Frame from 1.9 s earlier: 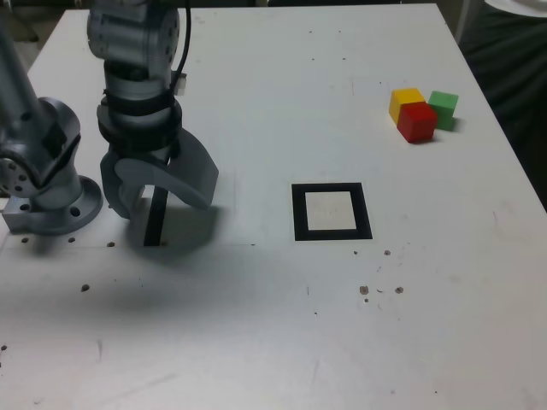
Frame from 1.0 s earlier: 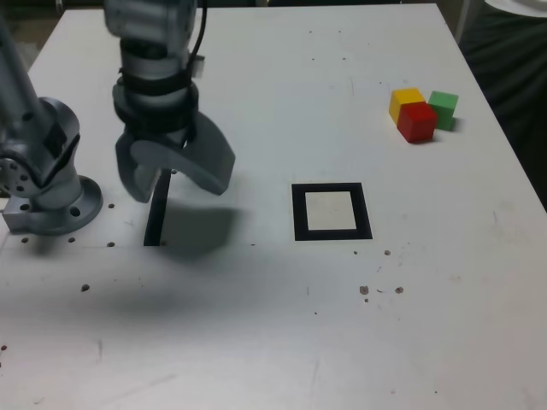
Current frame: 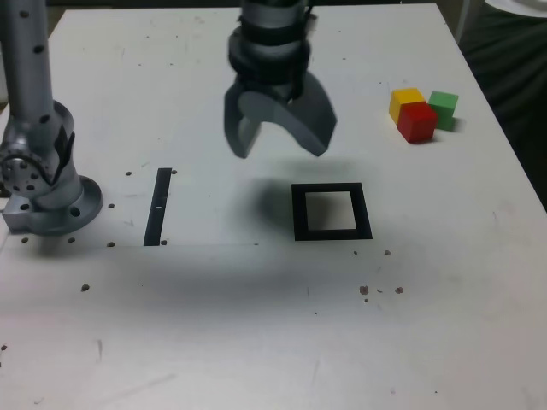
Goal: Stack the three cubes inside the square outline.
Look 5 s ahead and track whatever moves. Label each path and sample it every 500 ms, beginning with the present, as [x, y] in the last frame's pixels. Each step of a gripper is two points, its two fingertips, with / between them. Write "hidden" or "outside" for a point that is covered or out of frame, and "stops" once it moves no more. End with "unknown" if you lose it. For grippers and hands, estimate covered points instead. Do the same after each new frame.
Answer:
red cube: [417, 122] [417, 122] [417, 122] [417, 122] [417, 122] [416, 122] [412, 121] [405, 118] stops
yellow cube: [407, 106] [407, 106] [407, 106] [407, 106] [407, 106] [407, 106] [407, 106] hidden hidden hidden [392, 85]
gripper: [320, 171]/[250, 150] [368, 158]/[299, 134] [411, 149]/[343, 124] [433, 157]/[369, 133] [440, 161]/[379, 139] [435, 169]/[380, 147] [407, 154]/[383, 145] [404, 153]/[383, 145] [390, 146]/[369, 137] [415, 148]/[352, 120] [415, 133]/[357, 100]

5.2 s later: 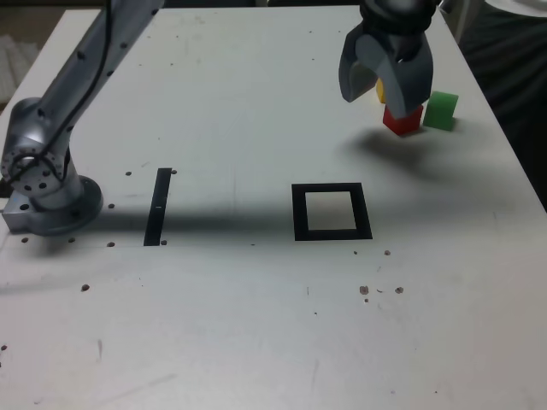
red cube: [403, 114] [403, 114] [401, 114] [394, 113] [385, 110] [369, 120] [351, 139] [332, 157] [325, 179] [326, 195] [327, 203]
gripper: [414, 134]/[361, 99] [413, 144]/[366, 110] [403, 145]/[365, 114] [384, 134]/[369, 121] [383, 135]/[367, 122] [367, 125]/[346, 114] [338, 153]/[314, 145] [337, 183]/[312, 177] [327, 205]/[302, 200] [333, 223]/[308, 218] [372, 235]/[302, 218]

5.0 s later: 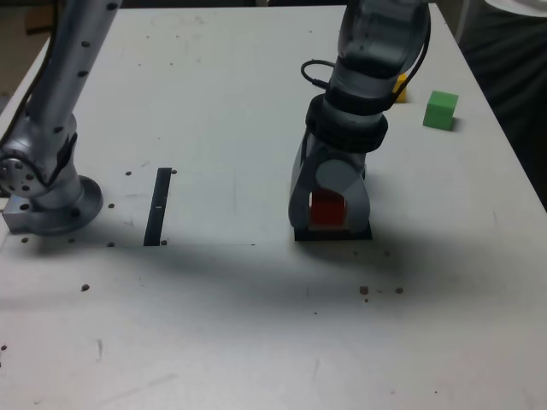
yellow cube: [392, 85] [392, 85] [392, 85] [392, 85] [392, 85] [392, 85] [389, 86] [382, 88] [374, 87] [338, 95] [321, 117]
gripper: [372, 235]/[302, 218] [365, 198]/[294, 185] [375, 138]/[309, 127] [403, 103]/[341, 98] [415, 89]/[357, 89] [413, 98]/[365, 98] [385, 99]/[367, 99] [384, 101]/[367, 101] [384, 99]/[365, 98] [351, 110]/[330, 108] [322, 140]/[298, 138]

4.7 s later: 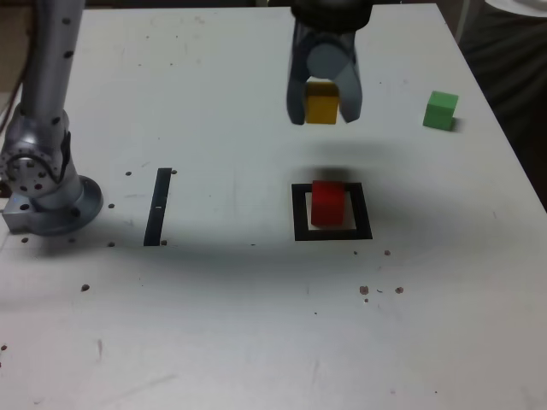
yellow cube: [321, 102] [321, 126] [321, 150] [322, 168] [325, 176] [328, 182] stops
gripper: [332, 122]/[309, 120] [323, 151]/[298, 150] [328, 177]/[303, 175] [334, 189]/[309, 187] [385, 203]/[307, 196] [381, 198]/[302, 192] [372, 126]/[295, 120] [409, 123]/[341, 102] [453, 107]/[388, 88] [471, 113]/[408, 97] [459, 134]/[410, 120]

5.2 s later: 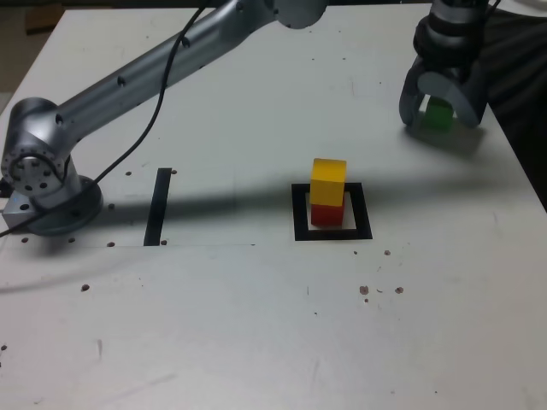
green cube: [441, 111] [438, 112] [427, 112] [403, 78] [374, 87] [344, 107] [327, 127] [329, 147] [332, 157] stops
gripper: [451, 131]/[418, 122] [437, 129]/[418, 123] [435, 128]/[416, 123] [420, 95]/[399, 89] [371, 84]/[347, 79] [340, 120]/[314, 116] [339, 150]/[312, 146] [339, 172]/[313, 168] [391, 186]/[308, 171] [384, 167]/[300, 155] [310, 150]/[229, 141]

